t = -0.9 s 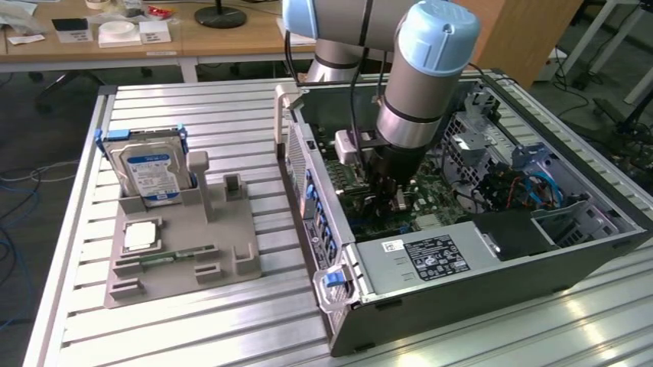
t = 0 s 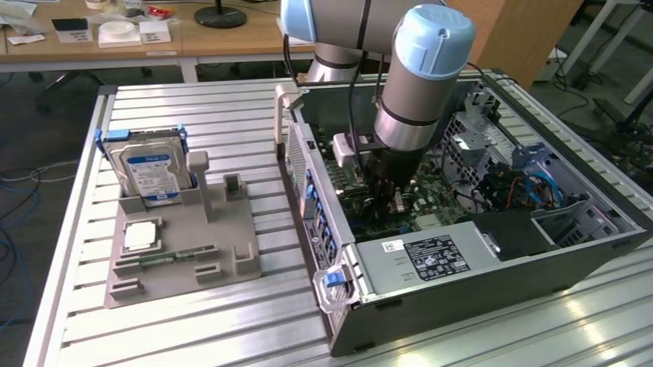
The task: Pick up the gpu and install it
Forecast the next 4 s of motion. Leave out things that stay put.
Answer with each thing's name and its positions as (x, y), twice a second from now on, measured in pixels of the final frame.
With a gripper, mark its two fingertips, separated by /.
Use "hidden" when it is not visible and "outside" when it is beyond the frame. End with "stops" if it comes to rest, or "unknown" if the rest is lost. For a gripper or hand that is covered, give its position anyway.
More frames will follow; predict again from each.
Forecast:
gripper: (369, 213)/(373, 222) (369, 214)/(373, 222) (369, 212)/(373, 223) (371, 205)/(375, 217) (374, 197)/(378, 209) (376, 188)/(381, 200) (377, 190)/(381, 198) stops

